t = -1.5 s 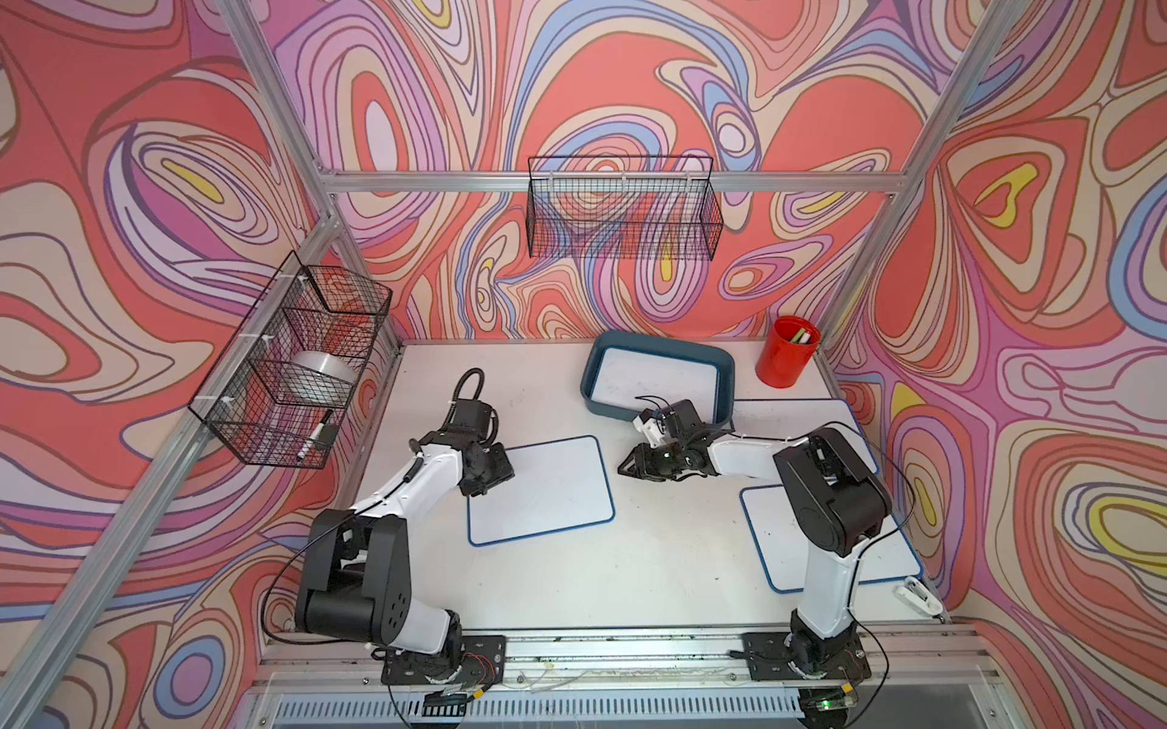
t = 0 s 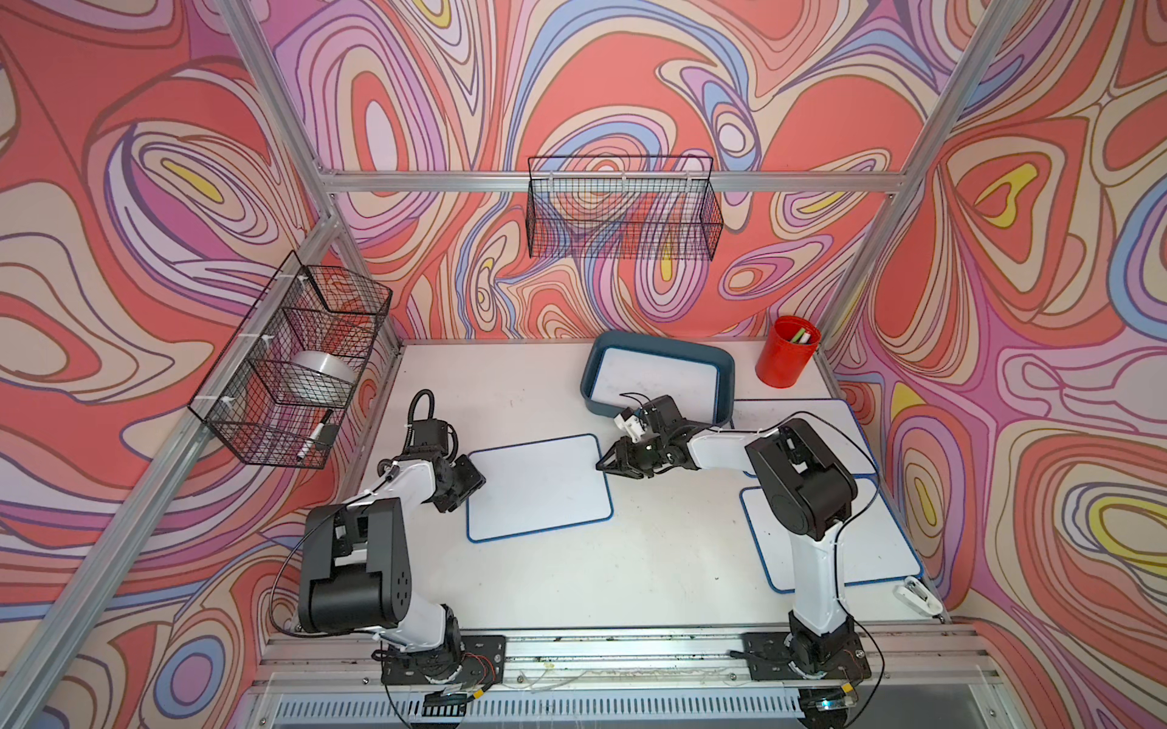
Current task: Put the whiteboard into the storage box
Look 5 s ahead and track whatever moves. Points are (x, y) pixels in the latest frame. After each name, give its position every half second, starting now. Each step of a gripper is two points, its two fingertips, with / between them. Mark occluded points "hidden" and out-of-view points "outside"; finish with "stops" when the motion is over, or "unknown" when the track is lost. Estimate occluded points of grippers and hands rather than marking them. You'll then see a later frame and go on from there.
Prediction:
blue-framed whiteboard: (538, 487) (537, 482) (537, 477) (542, 470) (560, 464) (574, 463) (574, 463) (576, 463) (574, 461) (573, 456) (584, 442)
robot's left gripper: (468, 496)/(483, 482) (463, 494)/(479, 481) (465, 494)/(481, 480) (473, 494)/(488, 479) (512, 504)/(525, 489) (517, 502)/(529, 488) (518, 500)/(531, 486) (519, 499)/(531, 485) (518, 499)/(531, 484) (513, 497)/(526, 483) (493, 463)/(507, 450)
robot's right gripper: (595, 466)/(603, 470) (592, 461)/(599, 465) (591, 454)/(598, 459) (593, 432)/(599, 437) (574, 442)/(579, 446) (635, 412)/(643, 416) (633, 440)/(641, 444) (647, 428)/(655, 431) (640, 437)/(646, 441) (636, 432)/(637, 432) (641, 416)/(642, 416)

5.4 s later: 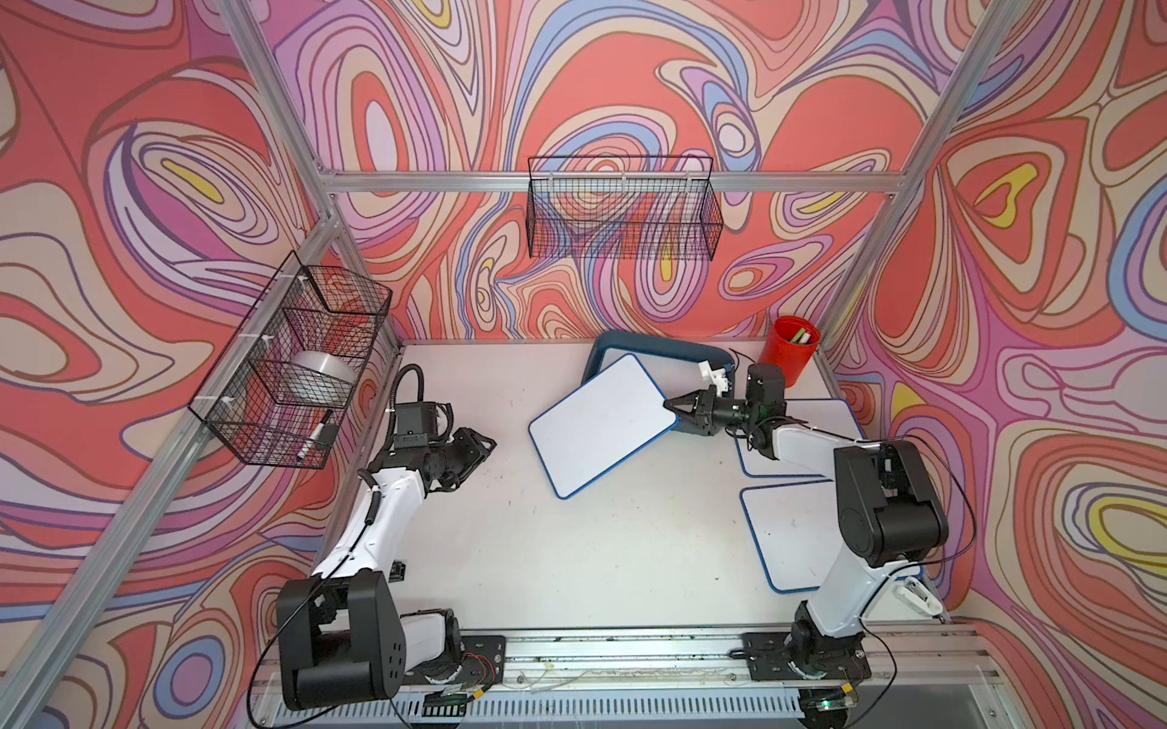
blue-framed whiteboard: (602, 425) (640, 364) (657, 368) (665, 371) (649, 372) (645, 376) (644, 377) (643, 378) (619, 387) (588, 399) (583, 401)
teal storage box: (658, 381) (658, 381) (658, 381) (658, 381) (652, 377) (649, 375) (649, 375) (648, 376) (624, 385) (591, 397) (586, 399)
robot's left gripper: (478, 461)/(492, 446) (484, 470)/(498, 455) (487, 471)/(500, 456) (489, 471)/(502, 456) (496, 469)/(508, 455) (531, 425)/(546, 414) (559, 388)/(576, 381) (564, 396)/(582, 391) (536, 408)/(553, 401) (495, 423)/(512, 414) (480, 420)/(501, 408)
robot's right gripper: (666, 402)/(666, 403) (712, 370)/(712, 371) (726, 378)/(726, 379) (733, 383)/(733, 384) (700, 381)/(703, 385) (708, 388)/(717, 396) (723, 392)/(734, 399) (732, 401)/(743, 408) (741, 422)/(754, 429) (737, 438)/(750, 445) (713, 441)/(725, 447)

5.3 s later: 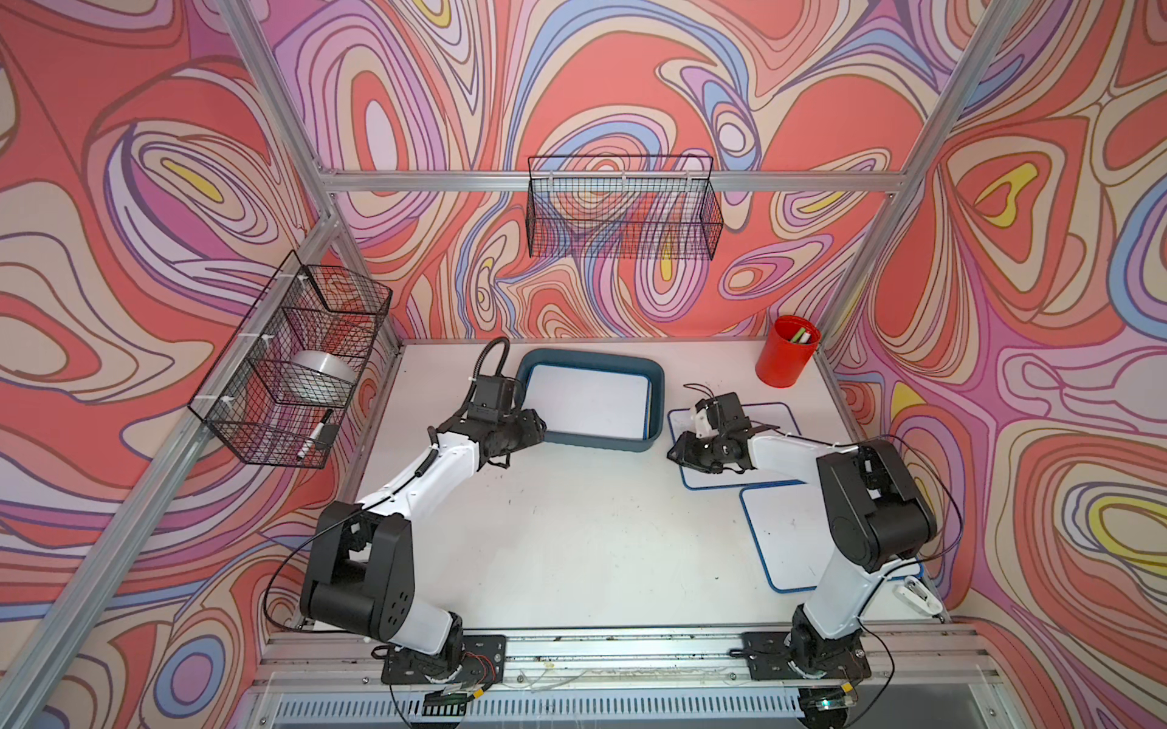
blue-framed whiteboard: (583, 401) (574, 403) (566, 403) (558, 403) (553, 401) (548, 399) (544, 397) stops
blue-framed whiteboard: (738, 447) (709, 467) (701, 468) (693, 470) (689, 468) (685, 466) (682, 461) (682, 452) (684, 446) (691, 440) (699, 434)
blue-framed whiteboard: (828, 534) (848, 563) stops
teal storage box: (587, 397) (574, 399) (567, 400) (560, 401) (556, 399) (551, 397) (547, 395) stops
small white stapler: (919, 596) (935, 631) stops
robot's left gripper: (519, 437)/(542, 429) (525, 473)/(548, 465) (538, 476)/(559, 469) (577, 488)/(599, 484) (599, 476)/(621, 474) (617, 475)/(638, 474) (613, 472)/(634, 471) (612, 471)/(634, 469) (613, 471)/(634, 467) (620, 468)/(641, 465) (633, 467)/(653, 463)
robot's right gripper: (668, 458)/(680, 462) (630, 494)/(643, 498) (628, 507)/(642, 509) (740, 456)/(754, 466) (757, 466)/(769, 476) (743, 463)/(754, 474) (743, 440)/(750, 450) (742, 422)/(747, 430) (743, 420)/(747, 428) (748, 412)/(752, 420) (757, 395)/(759, 404)

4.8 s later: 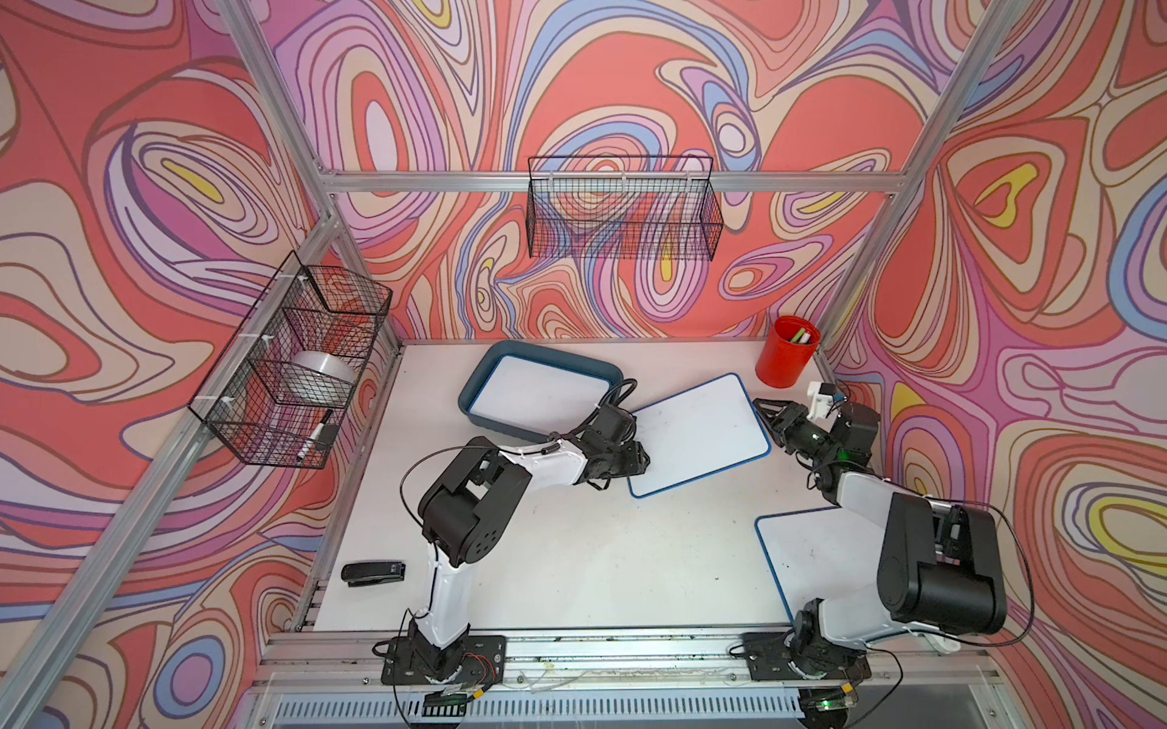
blue-framed whiteboard: (697, 436) (702, 432) (706, 432) (709, 432) (714, 428) (718, 422) (720, 422) (711, 433) (703, 436) (701, 422) (681, 410)
robot's left gripper: (628, 467)/(649, 463) (633, 467)/(654, 464) (637, 463)/(658, 460) (640, 461)/(661, 458) (648, 460)/(667, 455) (665, 456)/(683, 451) (665, 458)/(684, 454) (651, 463)/(669, 459) (629, 451)/(649, 448) (588, 436)/(608, 431) (554, 442)/(574, 434)
robot's right gripper: (754, 401)/(757, 410) (758, 394)/(760, 404) (764, 394)/(766, 404) (771, 391)/(771, 401) (773, 381)/(771, 391) (765, 377)/(764, 388) (754, 381)/(757, 388) (753, 402)/(754, 404) (746, 407)/(747, 408) (748, 393)/(749, 394) (748, 377)/(748, 379)

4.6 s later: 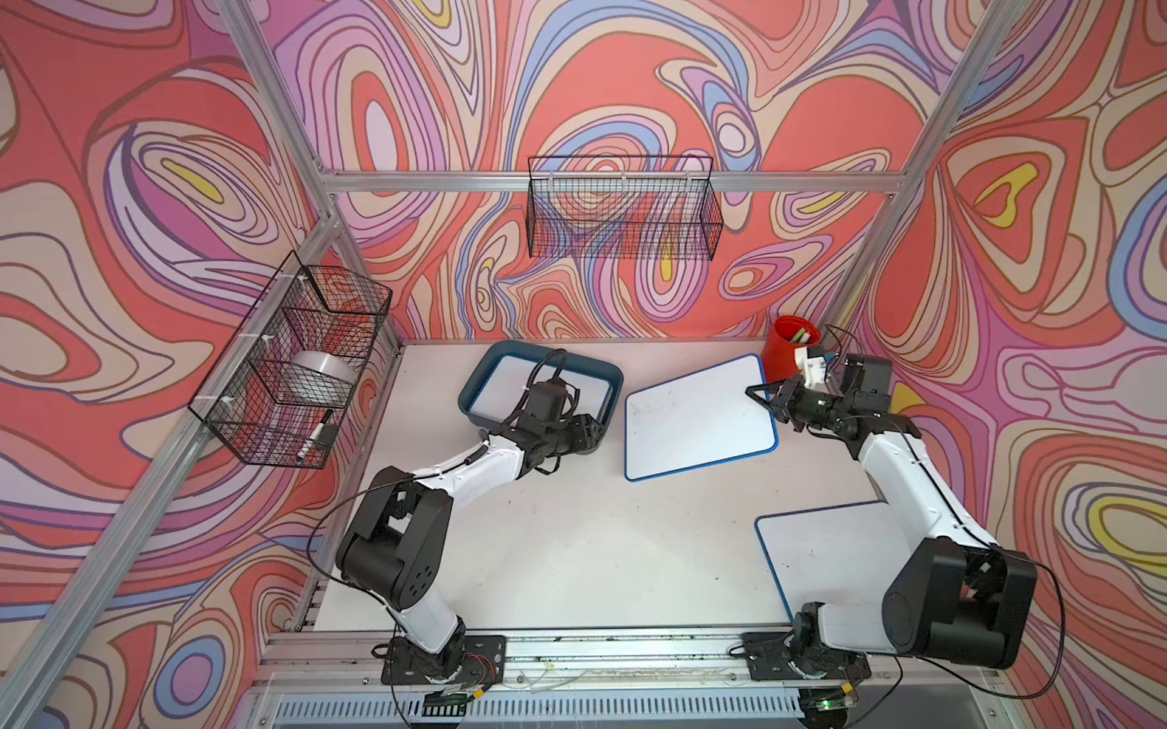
blue-framed whiteboard: (700, 419) (676, 408) (649, 400) (622, 395) (594, 386) (559, 388) (542, 394) (540, 394) (543, 385) stops
robot's left gripper: (580, 436)/(600, 430) (551, 442)/(570, 434) (540, 446)/(560, 438) (534, 452)/(554, 443) (534, 452)/(555, 444) (537, 454)/(557, 445) (545, 457)/(565, 448) (574, 445)/(594, 438) (586, 432)/(605, 426) (605, 434)/(625, 430) (618, 443)/(639, 441)
robot's right gripper: (748, 389)/(749, 390) (744, 377)/(745, 377) (693, 379)/(694, 380) (672, 364)/(672, 366) (640, 365)/(641, 366) (597, 380)/(602, 385) (598, 382)/(612, 389) (628, 388)/(643, 392) (681, 432)/(698, 438) (725, 485)/(745, 495) (743, 511)/(763, 523)

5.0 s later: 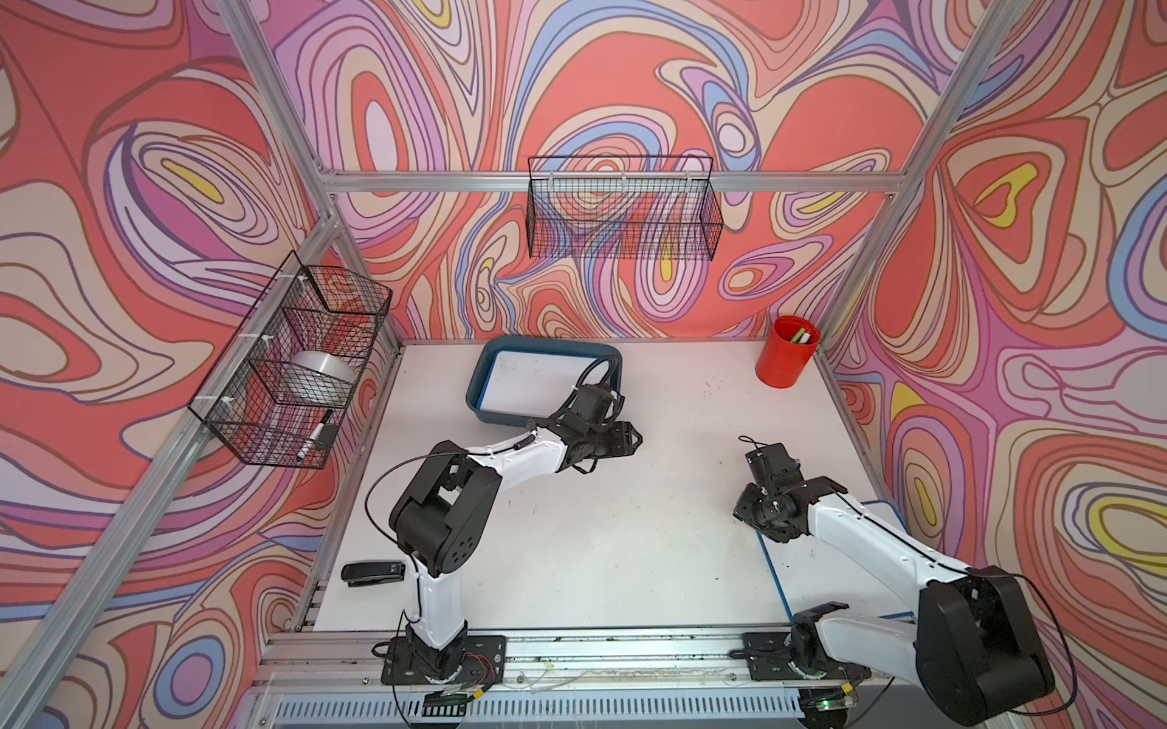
blue-framed whiteboard: (848, 563) (848, 563) (848, 563) (848, 563) (844, 562) (793, 538) (717, 498) (708, 490) (706, 488) (706, 488) (694, 489)
robot's left gripper: (618, 443)/(639, 441) (613, 450)/(634, 448) (609, 451)/(630, 448) (609, 452)/(630, 450) (605, 456)/(627, 454) (595, 462)/(616, 459) (575, 464)/(596, 458) (574, 462)/(595, 456) (606, 470)/(627, 467) (614, 477)/(635, 475) (611, 481)/(633, 480)
robot's right gripper: (743, 511)/(763, 523) (735, 507)/(754, 519) (736, 501)/(756, 512) (741, 511)/(761, 523) (737, 506)/(756, 519) (707, 480)/(724, 492) (635, 437)/(649, 446) (633, 437)/(649, 444) (742, 442)/(757, 454) (773, 469)/(787, 484) (760, 471)/(774, 485)

